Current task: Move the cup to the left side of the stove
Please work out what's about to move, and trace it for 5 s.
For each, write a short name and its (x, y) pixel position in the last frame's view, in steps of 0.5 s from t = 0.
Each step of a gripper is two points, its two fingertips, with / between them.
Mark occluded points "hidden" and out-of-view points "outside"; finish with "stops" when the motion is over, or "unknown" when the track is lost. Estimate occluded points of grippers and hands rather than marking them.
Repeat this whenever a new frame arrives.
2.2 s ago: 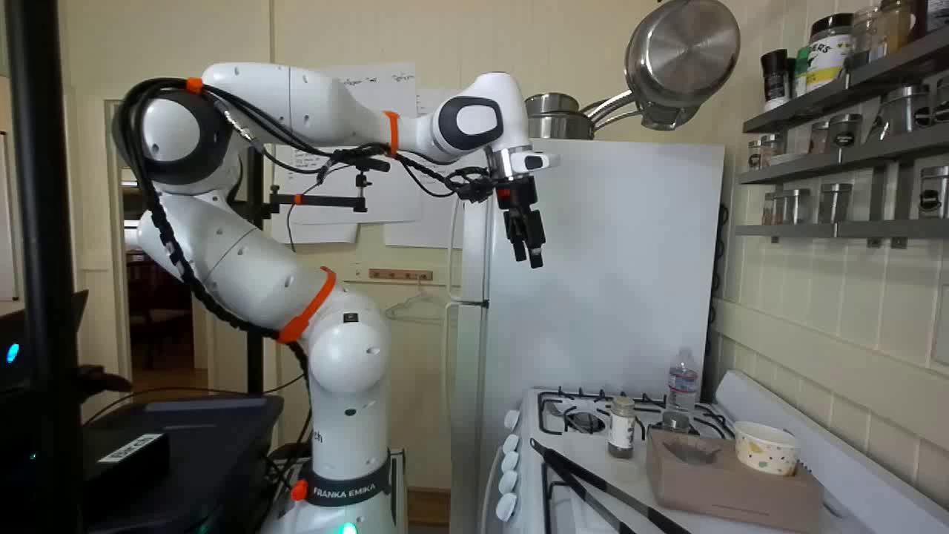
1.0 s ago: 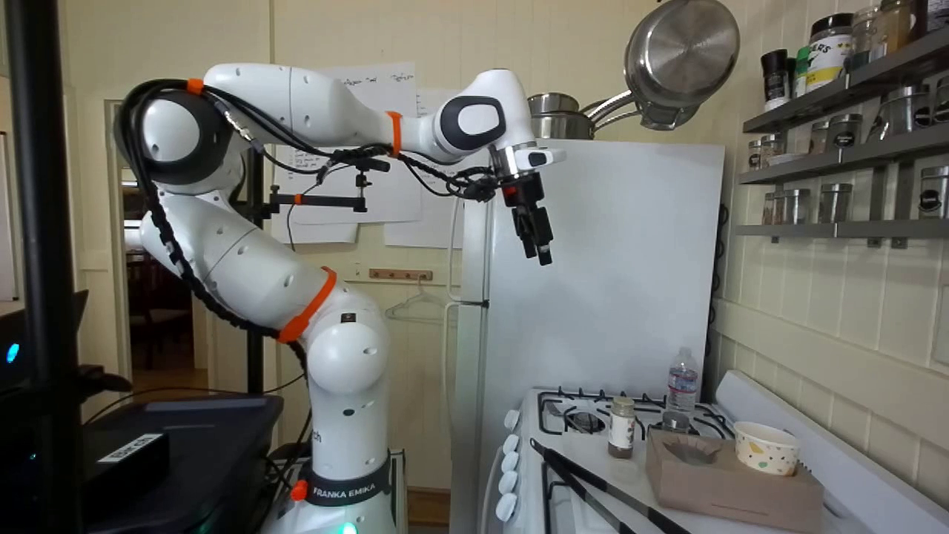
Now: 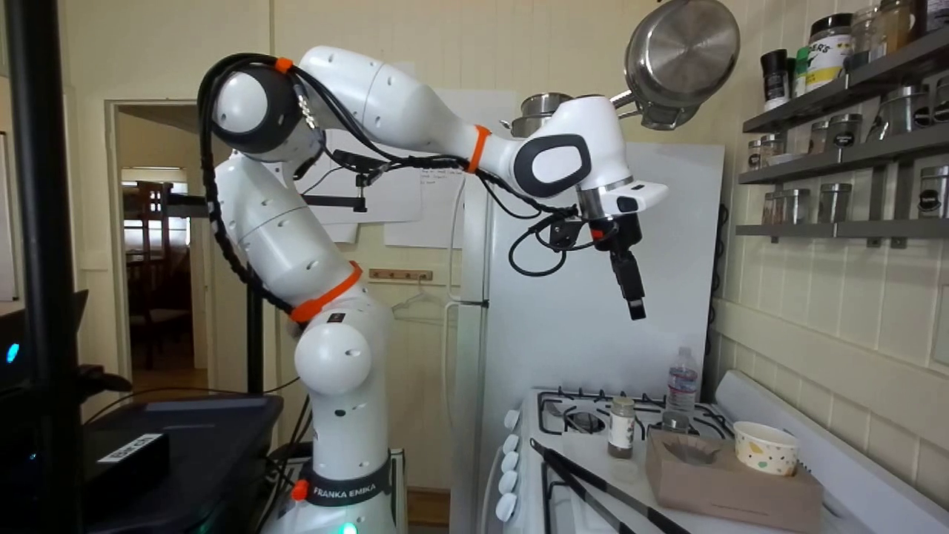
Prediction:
speckled paper cup: (764, 461) (764, 461) (764, 461) (764, 461) (764, 461) (764, 461) (769, 461) (781, 454) (787, 429) (729, 382) (662, 357)
gripper: (639, 320)/(629, 300) (658, 325)/(656, 303) (711, 369)/(718, 344) (716, 379)/(725, 353) (733, 440)/(741, 411) (758, 454)/(765, 430) (771, 463)/(773, 456) (778, 450)/(778, 449) (785, 416)/(785, 415) (742, 369)/(742, 369) (636, 342)/(635, 341)

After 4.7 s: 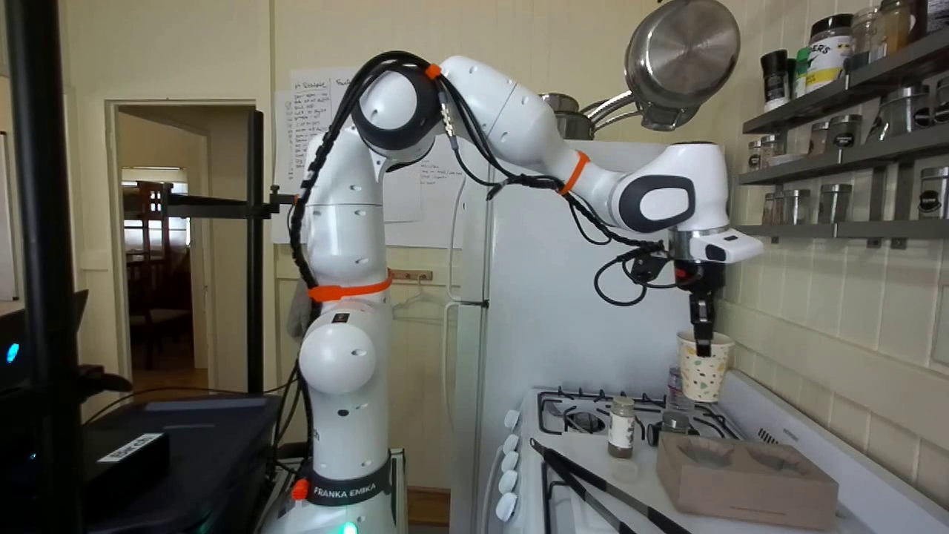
speckled paper cup: (703, 366) (641, 353) (620, 355) (606, 364) (601, 373) (601, 382) (598, 382) (599, 368) (601, 368) (599, 375) (599, 380)
gripper: (703, 357)/(703, 356) (630, 339)/(630, 339) (633, 342)/(633, 341) (611, 355)/(611, 354) (604, 365)/(604, 364) (611, 378)/(610, 377) (607, 375)/(607, 375) (608, 360)/(607, 360) (608, 361)/(608, 360) (607, 368)/(606, 368) (607, 373)/(607, 372)

